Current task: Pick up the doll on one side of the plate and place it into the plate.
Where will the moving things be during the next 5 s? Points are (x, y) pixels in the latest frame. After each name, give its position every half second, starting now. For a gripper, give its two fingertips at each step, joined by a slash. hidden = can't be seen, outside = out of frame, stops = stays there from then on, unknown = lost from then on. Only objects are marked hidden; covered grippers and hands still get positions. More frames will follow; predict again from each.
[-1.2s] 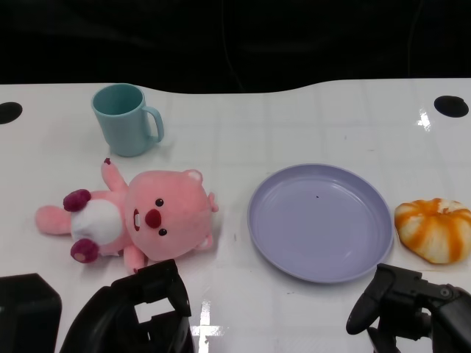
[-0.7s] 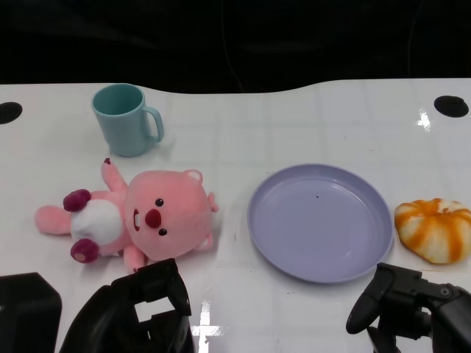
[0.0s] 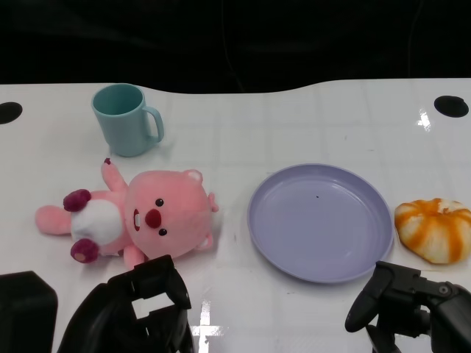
pink plush doll: (135, 217) (135, 217) (135, 217) (135, 217) (135, 217) (135, 217) (136, 213) (138, 211) (140, 212) (147, 212) (167, 203)
left gripper: (184, 311)/(188, 307) (185, 286)/(194, 246) (176, 262)/(171, 183) (159, 247)/(155, 148) (134, 249)/(142, 158) (120, 249)/(132, 171) (115, 244)/(125, 184) (113, 240)/(124, 190) (114, 237)/(127, 193) (123, 237)/(138, 189) (143, 228)/(160, 176)

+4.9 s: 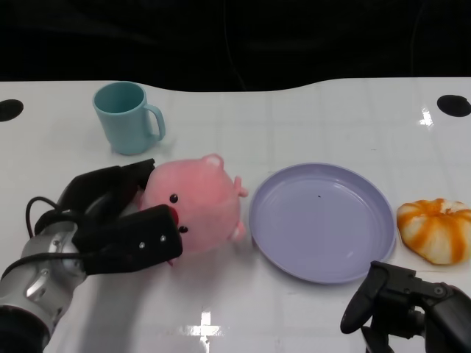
pink plush doll: (156, 211) (209, 172) (288, 167) (320, 188) (315, 201) stops
left gripper: (132, 235)/(149, 184) (188, 199)/(203, 143) (267, 198)/(278, 141) (300, 216)/(306, 157) (298, 216)/(321, 142) (295, 216)/(314, 129) (280, 216)/(294, 133) (246, 220)/(263, 164) (218, 247)/(233, 213) (190, 274)/(203, 262) (179, 293)/(191, 290)

